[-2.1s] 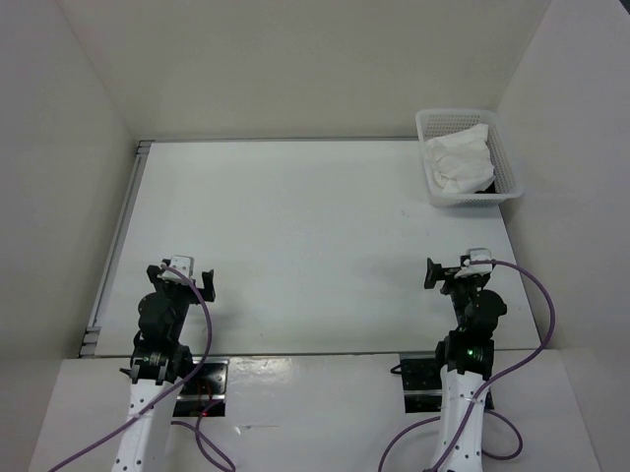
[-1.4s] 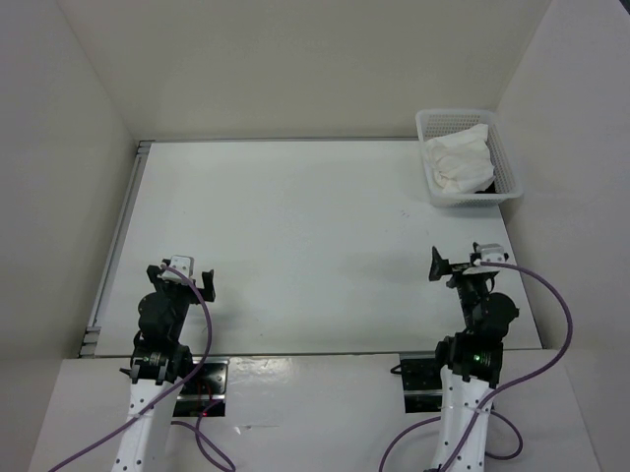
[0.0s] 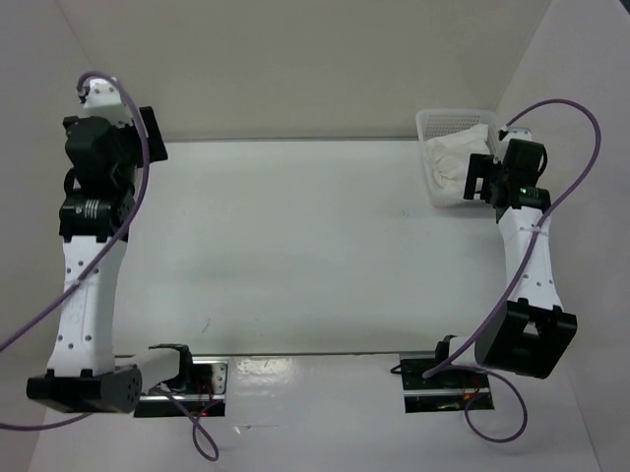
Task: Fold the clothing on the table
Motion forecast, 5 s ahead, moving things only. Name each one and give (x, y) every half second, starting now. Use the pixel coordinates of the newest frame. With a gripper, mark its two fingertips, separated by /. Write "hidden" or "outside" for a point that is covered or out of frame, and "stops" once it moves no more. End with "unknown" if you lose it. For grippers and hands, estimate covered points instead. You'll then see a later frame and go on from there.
white garment: (460, 160) (459, 161) (459, 162) (443, 173) (398, 203) (353, 232) (330, 248) stops
robot's left gripper: (109, 138)/(154, 131) (153, 195)/(188, 195) (153, 192)/(188, 191) (146, 193)/(182, 191) (134, 188)/(173, 187) (137, 210)/(175, 211) (156, 214)/(191, 218) (234, 198)/(253, 203) (257, 177)/(280, 186) (271, 198)/(291, 202) (278, 200)/(296, 203)
robot's right gripper: (473, 189)/(510, 192) (458, 164)/(491, 166) (440, 185)/(470, 186) (462, 176)/(462, 176) (454, 97)/(454, 97) (396, 212)/(423, 193) (407, 223)/(437, 207) (428, 227)/(462, 216) (435, 229)/(470, 221) (436, 234)/(470, 225) (438, 234)/(473, 226)

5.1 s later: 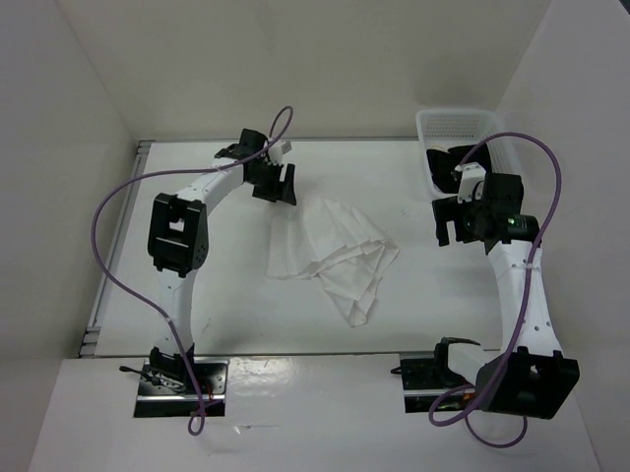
white garment: (330, 248) (330, 248) (330, 248) (330, 247) (325, 240) (302, 239) (294, 249) stops
robot's left gripper: (277, 201)/(296, 203) (278, 190)/(292, 191) (286, 200)/(292, 201) (288, 200)/(288, 200) (306, 153)/(306, 153) (268, 274)/(273, 280) (221, 209)/(243, 227) (216, 250)/(240, 252) (200, 240)/(228, 245) (172, 220)/(203, 226) (198, 239)/(227, 241)
robot's right gripper: (438, 234)/(473, 226) (438, 234)/(473, 226) (439, 234)/(474, 226) (440, 233)/(475, 226) (440, 232)/(476, 224) (434, 231)/(468, 222) (431, 232)/(464, 222) (425, 232)/(457, 223) (394, 228)/(422, 211) (380, 232)/(406, 213) (382, 232)/(408, 212)

